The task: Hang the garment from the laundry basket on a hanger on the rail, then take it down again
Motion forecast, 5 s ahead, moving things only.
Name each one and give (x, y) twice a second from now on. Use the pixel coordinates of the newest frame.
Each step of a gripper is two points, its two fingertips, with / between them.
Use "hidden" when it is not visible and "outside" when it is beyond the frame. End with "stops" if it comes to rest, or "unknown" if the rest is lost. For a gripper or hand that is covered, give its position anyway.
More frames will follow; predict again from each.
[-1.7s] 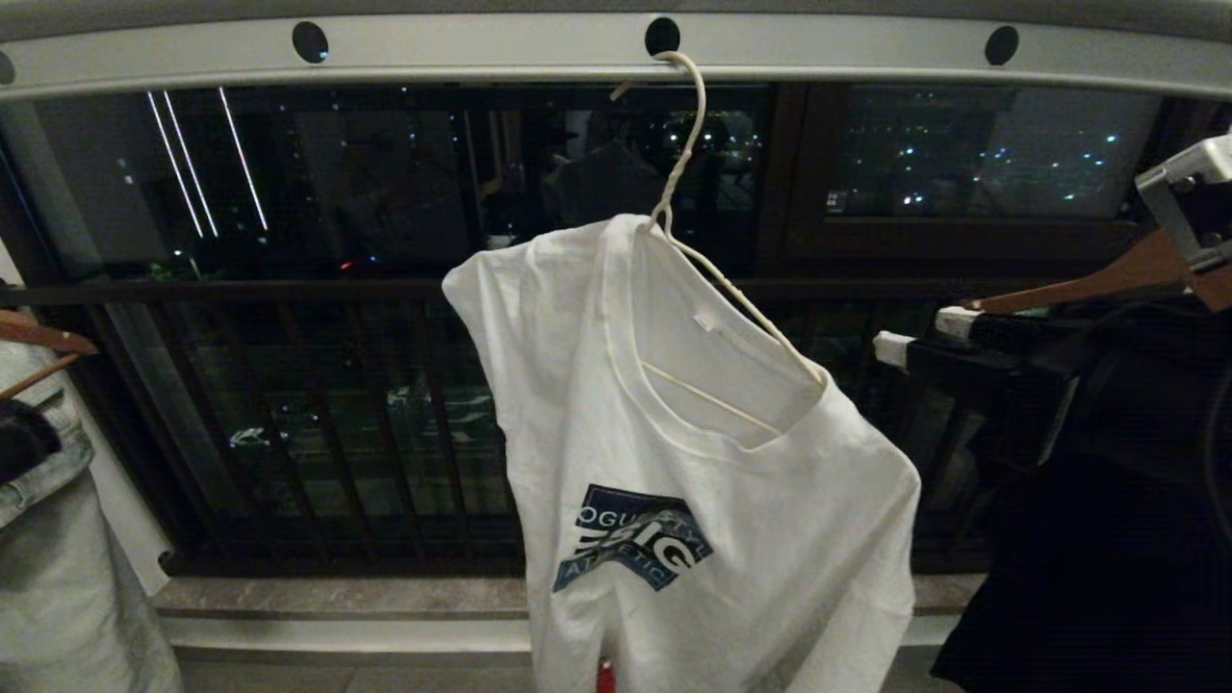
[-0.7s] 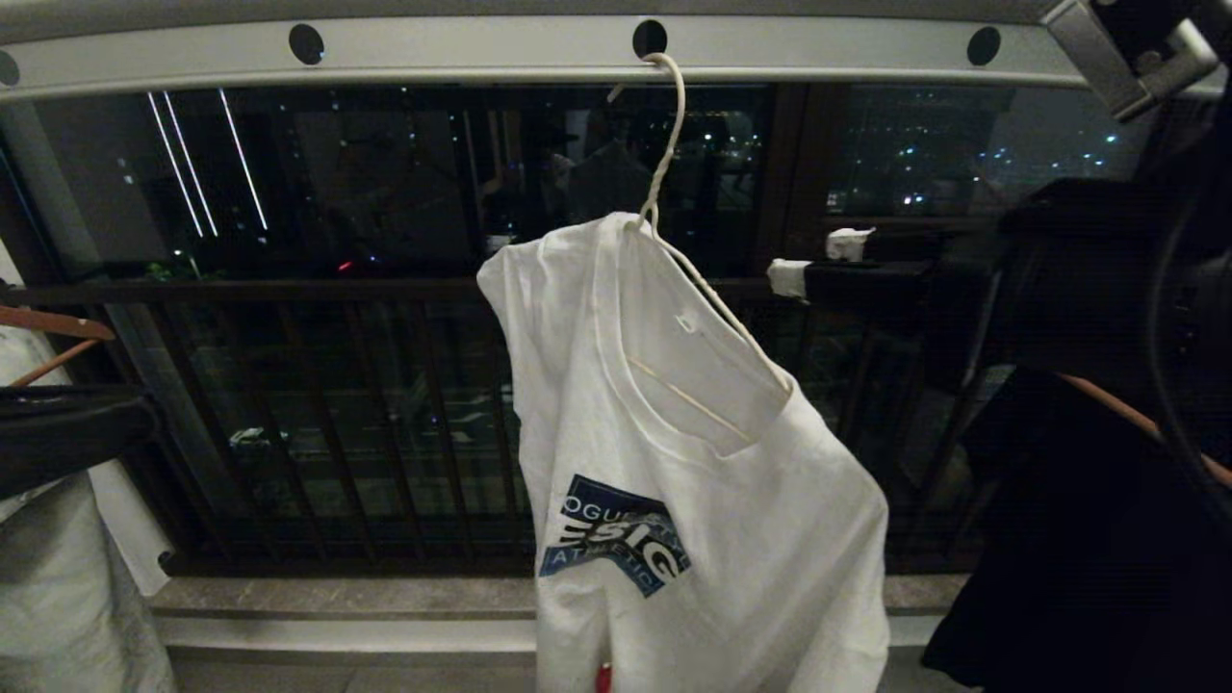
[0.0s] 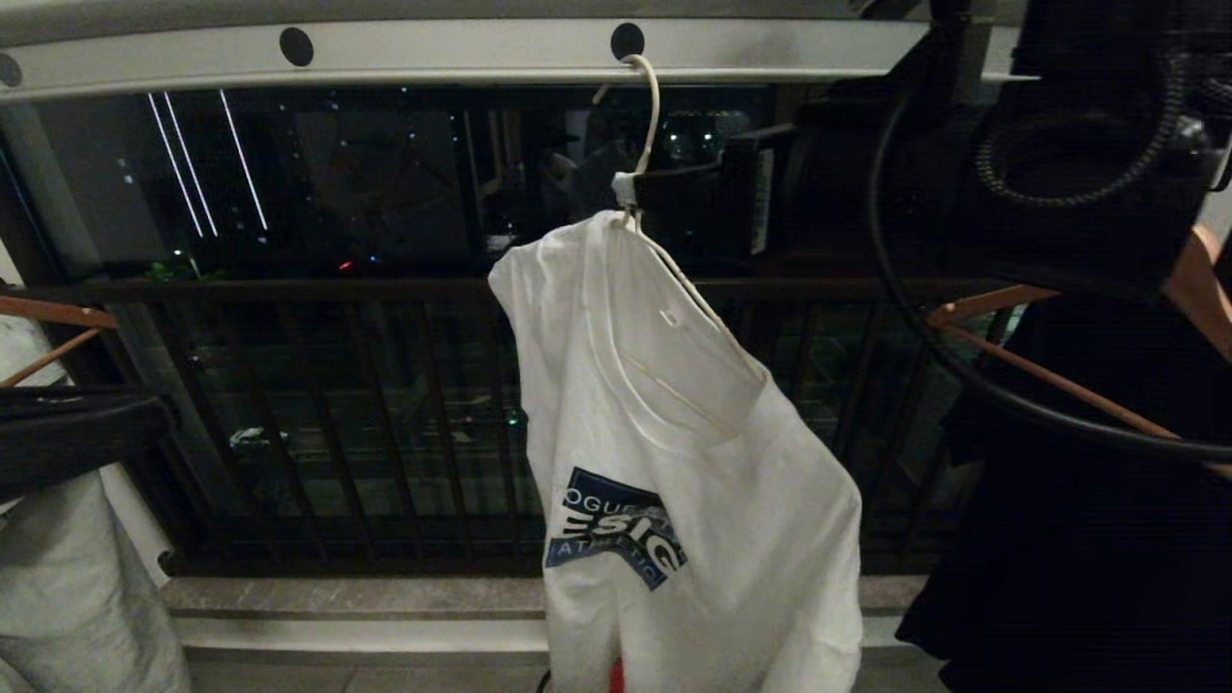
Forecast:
white printed T-shirt: (674, 481) (672, 478) (671, 476) (670, 474) (670, 474) (680, 474) (698, 476) (703, 476) (657, 468) (648, 463) (646, 462)
white wire hanger: (651, 308) (663, 307) (675, 305) (685, 304) (682, 304) (684, 303) (689, 302) (691, 300) (684, 297) stops
robot's left gripper: (175, 388)/(170, 393) (181, 387)/(175, 393) (222, 390)/(218, 394) (404, 446)/(403, 450) (521, 325)/(558, 341) (540, 274)/(623, 294) (562, 280)/(656, 302) (595, 293)/(607, 296) (548, 248)/(552, 248) (485, 223)/(488, 222) (455, 241)/(458, 240)
robot's right gripper: (625, 193)/(725, 166) (561, 198)/(660, 172) (599, 181)/(620, 175) (604, 185)/(622, 180) (604, 185)/(623, 180) (605, 179)/(623, 174) (605, 178)/(623, 173) (604, 177)/(622, 171) (606, 183)/(624, 178) (611, 182)/(628, 176) (616, 179)/(633, 173)

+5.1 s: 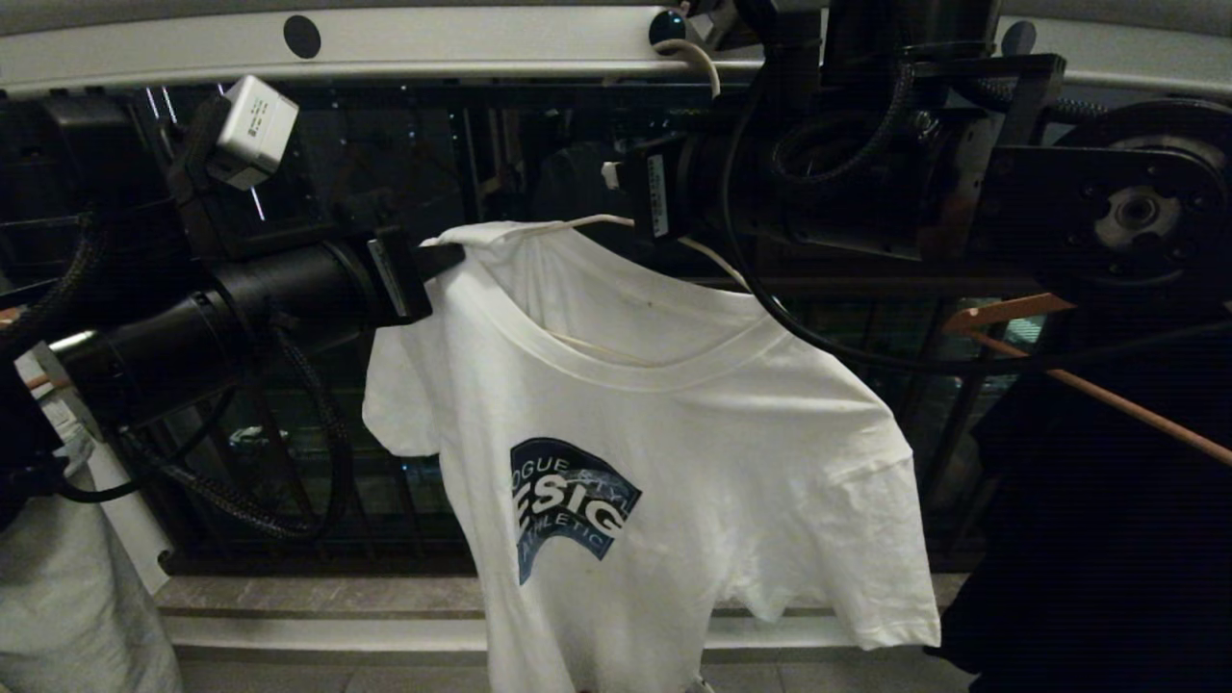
white printed T-shirt: (645, 462) (650, 466) (686, 479) (696, 480) (688, 477) (687, 477) (678, 473) (649, 463) (659, 467) (705, 478) (732, 488)
white wire hanger: (685, 289) (687, 289) (691, 293) (695, 295) (694, 295) (695, 295) (689, 293) (675, 289) (676, 291) (695, 303) (700, 318)
robot's left gripper: (452, 245)/(456, 245) (453, 246)/(457, 245) (421, 270)/(479, 258) (355, 285)/(437, 273) (323, 310)/(393, 297) (344, 344)/(347, 344) (314, 350)/(325, 356) (342, 332)/(361, 349) (384, 319)/(406, 342) (412, 326)/(434, 350) (406, 342)/(430, 356)
robot's right gripper: (617, 178)/(635, 172) (619, 178)/(636, 173) (619, 178)/(636, 173) (625, 180)/(642, 175) (626, 184)/(643, 179) (630, 184)/(646, 179) (630, 188)/(646, 181) (627, 199)/(643, 192) (626, 200)/(642, 194) (630, 199)/(638, 196) (629, 208)/(636, 205)

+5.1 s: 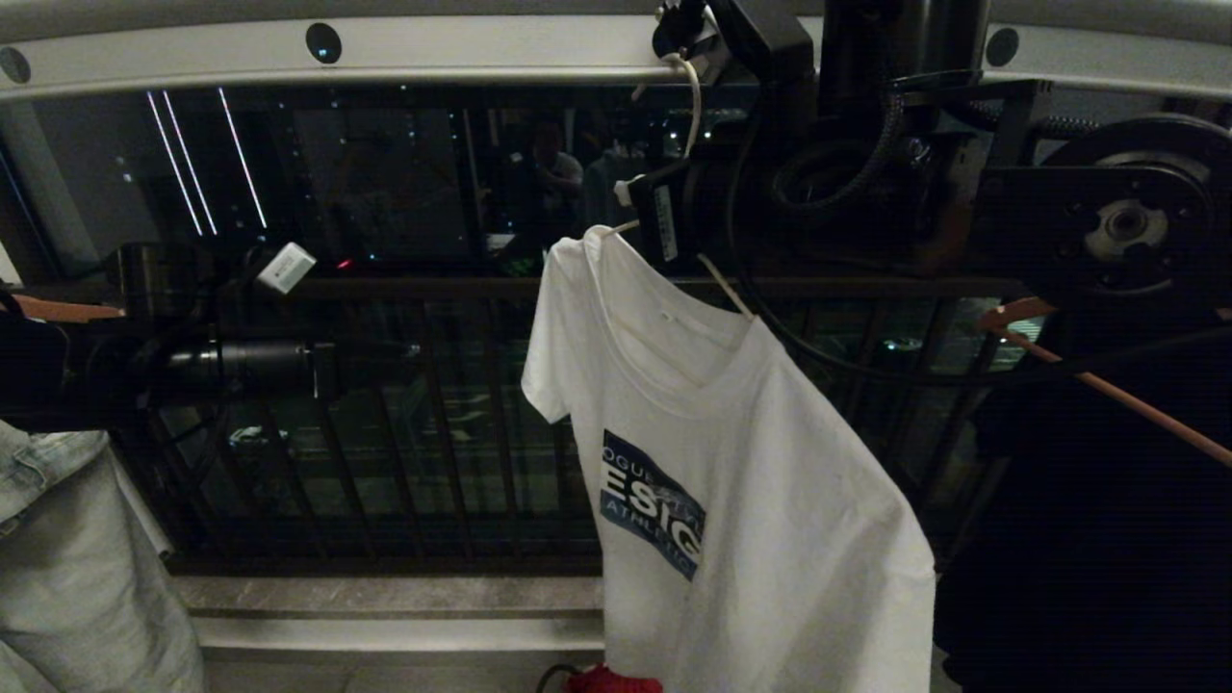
white printed T-shirt: (735, 489) (733, 497) (751, 508) (787, 523) (792, 527) (803, 527) (809, 527) (795, 526) (790, 524) (793, 525) (782, 530)
white wire hanger: (701, 320) (714, 332) (739, 343) (765, 353) stops
robot's left gripper: (404, 345)/(428, 360) (390, 377)/(414, 398) (384, 375)/(401, 406) (371, 379)/(386, 413) (405, 366)/(417, 409) (450, 380)/(458, 426) (499, 403)/(505, 447) (475, 410)/(483, 449) (468, 413)/(474, 441) (461, 426)/(462, 427) (425, 438)/(425, 440)
robot's right gripper: (628, 212)/(636, 209) (629, 240)/(636, 237) (634, 248)/(640, 244) (634, 253)/(640, 249) (634, 252)/(639, 247) (631, 252)/(636, 247) (632, 253)/(637, 248) (631, 259)/(637, 254) stops

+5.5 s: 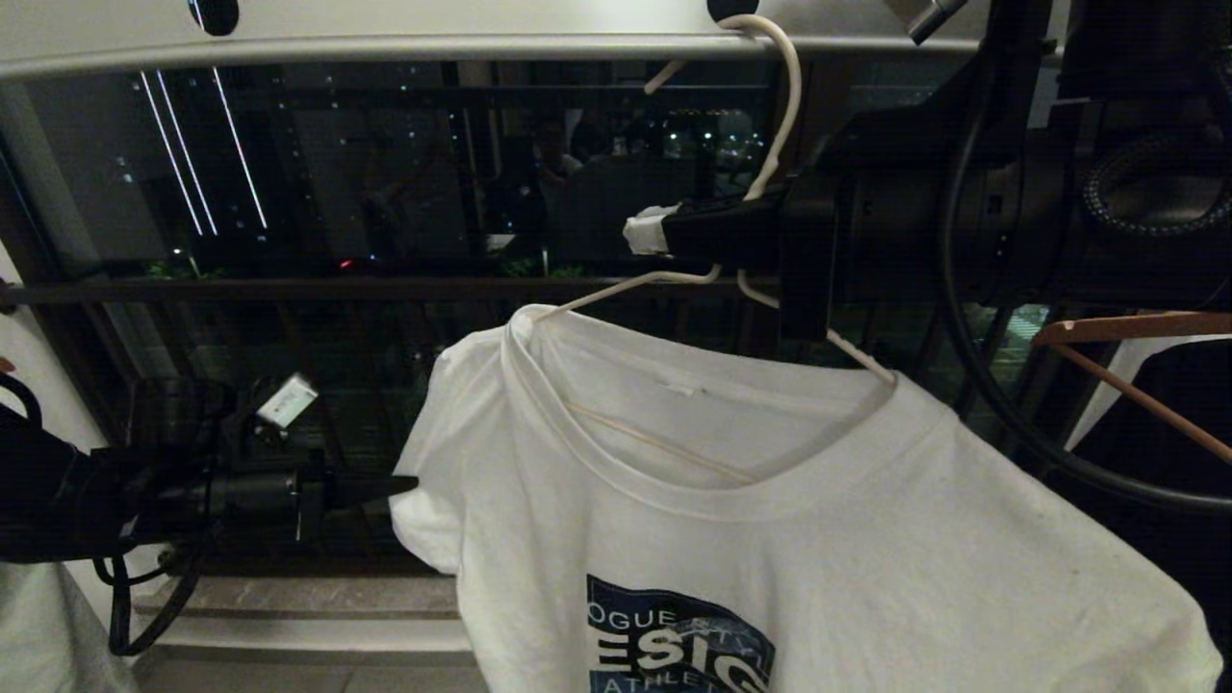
white printed T-shirt: (770, 535) (778, 537) (777, 527) (771, 525) (783, 516) (855, 516) (924, 516) (812, 493) (697, 492) (592, 488) (624, 483)
white wire hanger: (770, 354) (771, 353) (766, 350) (761, 348) (763, 339) (828, 342) (897, 339) (796, 320) (671, 318) (569, 308) (598, 310)
robot's left gripper: (413, 476)/(414, 477) (413, 480)/(414, 481) (382, 457)/(393, 480) (388, 452)/(389, 454) (397, 453)/(398, 455) (397, 452)/(398, 454) (393, 447)/(393, 449) (390, 447)/(390, 449) (390, 446)/(390, 448) (378, 428)/(379, 430) (415, 390)/(416, 391)
robot's right gripper: (637, 264)/(642, 259) (638, 264)/(643, 259) (639, 269)/(644, 264) (640, 281)/(646, 276) (644, 313)/(683, 279) (694, 326)/(754, 273) (769, 308)/(847, 258) (774, 305)/(861, 253) (812, 298)/(904, 241) (914, 338)/(949, 326) (980, 396)/(981, 396)

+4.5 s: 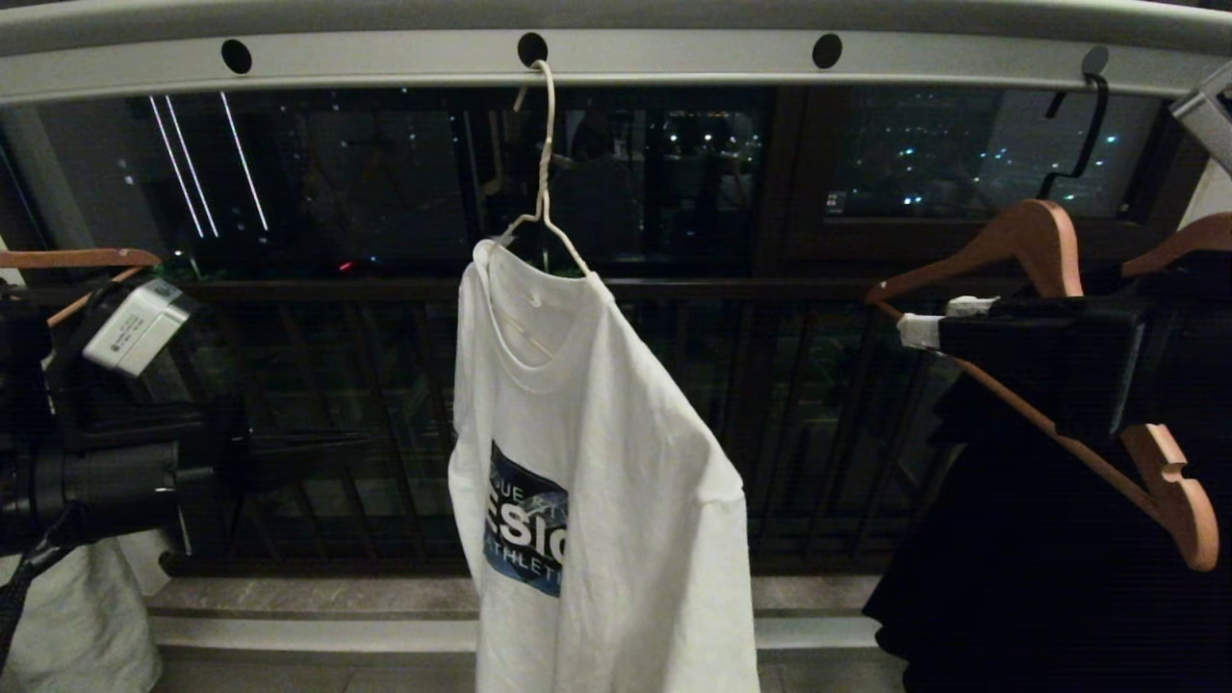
white printed T-shirt: (593, 489) (614, 481) (758, 502) (864, 515) (772, 496) (689, 493) (682, 495) (713, 497) (743, 500) (709, 498) (665, 495)
white wire hanger: (570, 308) (589, 308) (725, 328) (825, 335) (761, 325) (667, 321) (656, 324) (688, 331) (720, 338) (693, 335) (657, 331)
robot's left gripper: (379, 431)/(380, 433) (414, 392)/(415, 393) (422, 367)/(424, 368) (419, 362)/(421, 363) (398, 366)/(400, 366) (434, 395)/(436, 396) (490, 424)/(493, 425) (578, 438)/(581, 439) (645, 427)/(648, 428) (657, 425)/(660, 425) (628, 441)/(632, 441)
robot's right gripper: (907, 336)/(948, 321) (977, 391)/(979, 390) (1041, 478)/(1043, 477) (1188, 501)/(1189, 501) outside (1226, 547)/(1227, 546) (1146, 556)/(1147, 555) (1105, 516)/(1106, 514) (1118, 557)/(1123, 548) (1131, 620)/(1150, 539) (1115, 664)/(1131, 538)

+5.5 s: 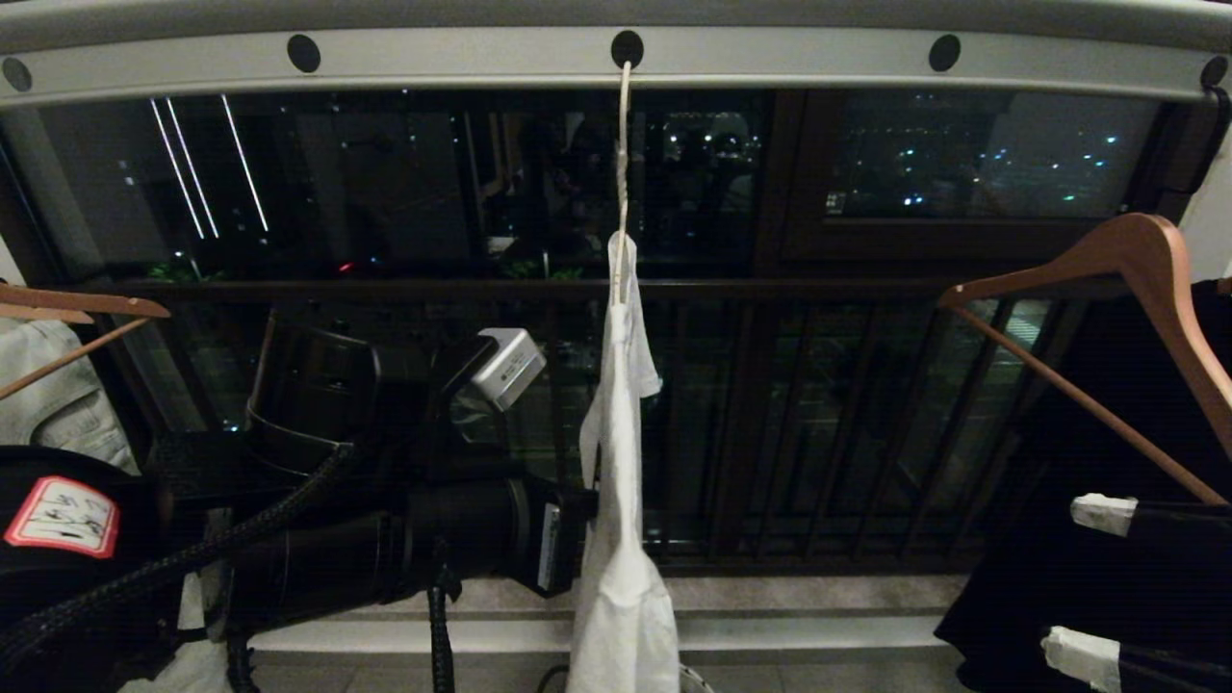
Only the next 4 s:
white printed T-shirt: (624, 493) (635, 496) (703, 493) (740, 493) (772, 493) (760, 493) (697, 493) (686, 489) (722, 499)
white wire hanger: (624, 327) (616, 327) (656, 314) (693, 306) (728, 300) (721, 299) (666, 304) (648, 301) (674, 310)
robot's left gripper: (603, 491)/(607, 493) (646, 484)/(650, 486) (684, 447)/(688, 449) (702, 436)/(706, 437) (710, 425)/(714, 426) (713, 425)/(717, 427) (711, 420)/(715, 422) (696, 414)/(700, 415) (683, 403)/(687, 404)
robot's right gripper: (1043, 643)/(1070, 516) (986, 604)/(1020, 484) (952, 614)/(995, 496) (881, 571)/(948, 483) (932, 549)/(1007, 469) (1006, 599)/(1074, 502) (904, 590)/(968, 502) (793, 586)/(834, 525) (858, 585)/(859, 582)

